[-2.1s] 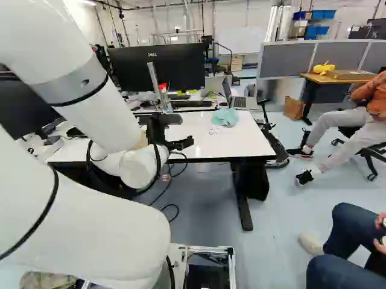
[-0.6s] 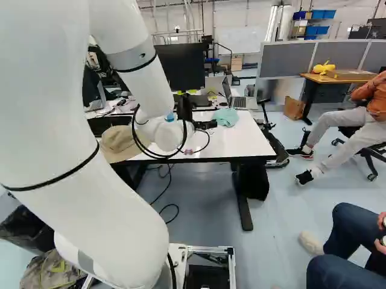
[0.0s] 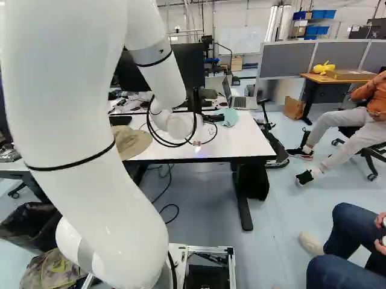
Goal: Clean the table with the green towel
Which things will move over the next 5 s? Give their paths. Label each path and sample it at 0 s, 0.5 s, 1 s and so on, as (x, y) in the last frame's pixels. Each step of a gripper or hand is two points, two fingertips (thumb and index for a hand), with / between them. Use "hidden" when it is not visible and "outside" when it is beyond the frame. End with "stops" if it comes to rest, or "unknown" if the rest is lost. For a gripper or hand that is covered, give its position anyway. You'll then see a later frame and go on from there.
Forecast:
hand on the left: (385, 243)/(375, 240) (385, 243)/(375, 240) (385, 243)/(375, 240) (385, 243)/(375, 240) (385, 243)/(376, 240) (385, 243)/(376, 239) (385, 243)/(378, 240) (385, 248)/(377, 244) stops
hand on the right: (385, 219)/(377, 226) (385, 219)/(377, 226) (385, 219)/(378, 227) (385, 219)/(379, 227) (385, 219)/(380, 227) (385, 219)/(378, 226) (385, 218)/(376, 226) (385, 220)/(374, 230) stops
robot's right gripper: (200, 115)/(223, 117) (206, 115)/(228, 118) (212, 114)/(233, 117) (217, 114)/(238, 116) (220, 111)/(241, 114) (220, 110)/(239, 112) (219, 115)/(238, 117) (218, 118)/(237, 120) (220, 118)/(239, 120) (221, 118)/(239, 120) (228, 120)/(232, 120)

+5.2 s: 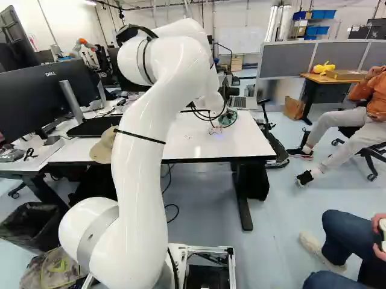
green towel: (226, 117) (226, 115) (225, 110) (221, 110) (220, 112) (220, 114) (220, 119) (221, 122) (221, 123) (220, 124) (219, 126)
robot's right gripper: (228, 120)/(232, 120) (229, 116)/(232, 116) (227, 112)/(230, 112) (222, 112)/(225, 113) (219, 115)/(223, 115) (220, 117)/(223, 118) (221, 121)/(224, 121) (221, 123)/(225, 123) (221, 124)/(224, 124) (220, 127)/(224, 127) (219, 130)/(223, 131)

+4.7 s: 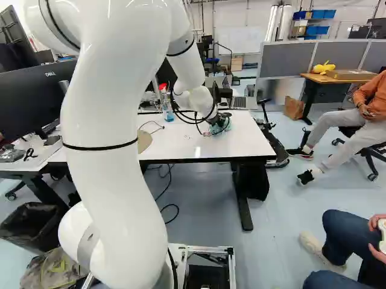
green towel: (220, 125) (219, 126) (219, 126) (219, 126) (220, 125) (218, 123) (210, 123) (206, 124) (206, 128) (211, 130) (218, 131)
robot's right gripper: (220, 128)/(223, 129) (219, 131)/(223, 132) (219, 132)/(223, 132) (219, 131)/(223, 132) (221, 128)/(225, 129) (217, 125)/(221, 125) (209, 125)/(213, 125) (206, 127)/(209, 128) (206, 131)/(209, 132) (211, 135)/(215, 135) (220, 135)/(224, 136)

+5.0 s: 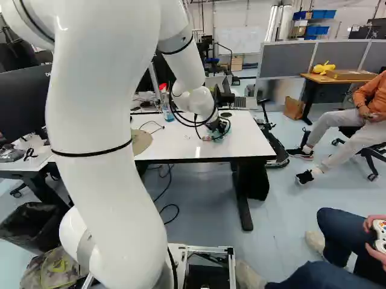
green towel: (218, 131) (224, 128) (222, 124) (214, 124) (207, 124) (207, 128) (214, 131) (219, 129) (224, 127) (220, 130) (209, 134)
white game controller: (382, 235) (366, 211) (350, 204) (341, 204) (335, 204) (335, 204) (335, 205) (337, 204) (338, 203) (348, 205) (374, 221)
hand on the left: (385, 249)/(367, 244) (370, 213)/(346, 215) (353, 206)/(330, 206) (346, 207)/(320, 206) (343, 207)/(314, 207) (343, 207)/(314, 207) (343, 205)/(314, 208) (344, 206)/(316, 207) (346, 206)/(318, 206) (356, 208)/(329, 208) (376, 233)/(354, 225)
hand on the right: (381, 222)/(366, 229) (368, 203)/(351, 205) (349, 196)/(337, 199) (341, 196)/(328, 199) (335, 195)/(321, 199) (334, 196)/(321, 200) (335, 196)/(322, 200) (339, 197)/(324, 199) (343, 198)/(326, 198) (354, 200)/(336, 199) (378, 211)/(361, 216)
robot's right gripper: (220, 135)/(224, 136) (225, 132)/(229, 133) (221, 128)/(224, 128) (213, 127)/(217, 127) (207, 128)/(210, 128) (209, 132)/(212, 132) (216, 134)/(220, 135) (224, 133)/(228, 134) (225, 130)/(229, 131) (219, 131)/(223, 131) (207, 135)/(211, 135)

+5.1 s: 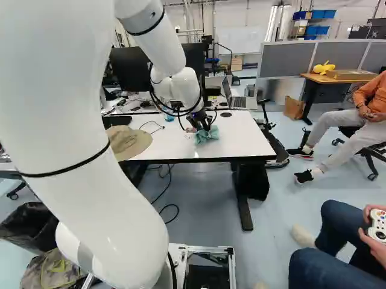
green towel: (206, 135) (209, 134) (212, 132) (214, 128) (214, 125) stops
hand on the left: (380, 239)/(360, 229) (382, 248)/(369, 244) (384, 257)/(378, 258) outside outside outside outside outside outside outside outside
hand on the right: (384, 213)/(366, 220) (384, 222)/(371, 230) (384, 232)/(375, 240) (385, 237)/(380, 245) outside outside outside outside outside outside outside
robot's right gripper: (205, 135)/(209, 136) (202, 139)/(206, 139) (208, 134)/(212, 134) (215, 128)/(219, 129) (213, 123)/(216, 124) (212, 125)/(216, 126) (212, 127)/(216, 128) stops

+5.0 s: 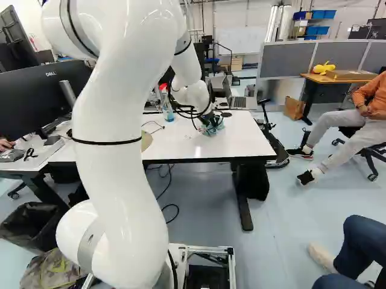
green towel: (212, 126) (217, 123) (210, 123) (205, 125) (207, 128) (214, 129) (220, 127) (217, 124) (210, 122) (205, 125) (207, 129)
robot's right gripper: (213, 130)/(217, 130) (217, 127)/(220, 127) (210, 126)/(213, 126) (205, 129)/(209, 129) (208, 133)/(212, 133) (216, 134)/(220, 134) (221, 131)/(224, 131) (218, 127)/(221, 127) (210, 126)/(214, 126) (206, 129)/(210, 129) (209, 133)/(212, 133)

